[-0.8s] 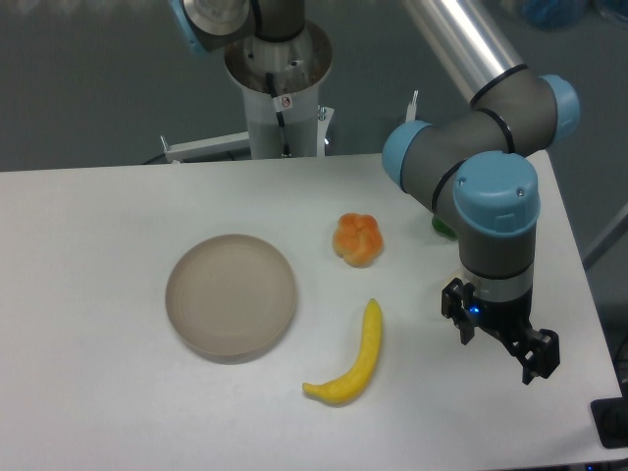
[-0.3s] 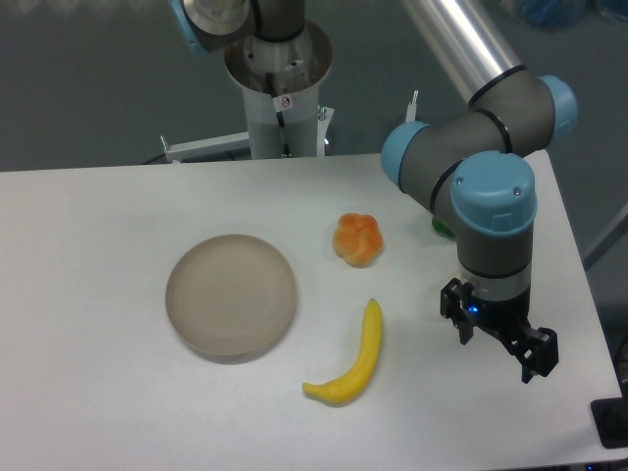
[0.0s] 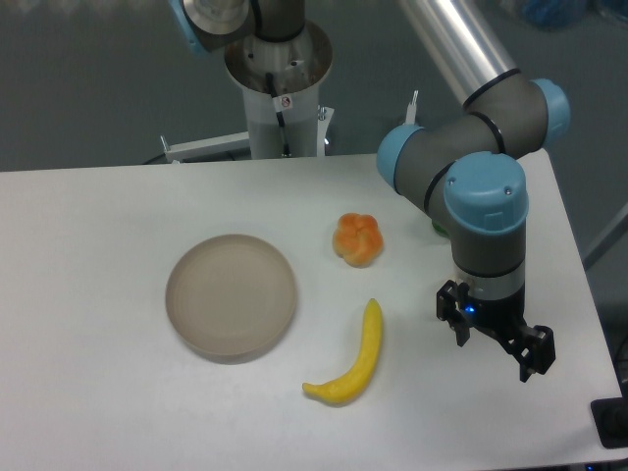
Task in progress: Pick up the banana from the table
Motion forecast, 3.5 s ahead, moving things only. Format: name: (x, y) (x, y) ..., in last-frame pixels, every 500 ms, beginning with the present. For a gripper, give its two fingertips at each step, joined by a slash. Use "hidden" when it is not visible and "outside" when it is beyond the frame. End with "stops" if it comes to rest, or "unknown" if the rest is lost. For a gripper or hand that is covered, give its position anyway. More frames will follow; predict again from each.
yellow banana: (357, 365) (357, 365) (357, 365) (357, 365) (357, 365) (357, 365) (356, 366) (376, 363)
gripper: (524, 376)/(466, 343) (475, 353)/(416, 334) (416, 346)/(364, 324) (394, 359)/(344, 339) (393, 367)/(344, 348) (385, 370)/(346, 355) (373, 366)/(358, 360) (390, 369)/(377, 363)

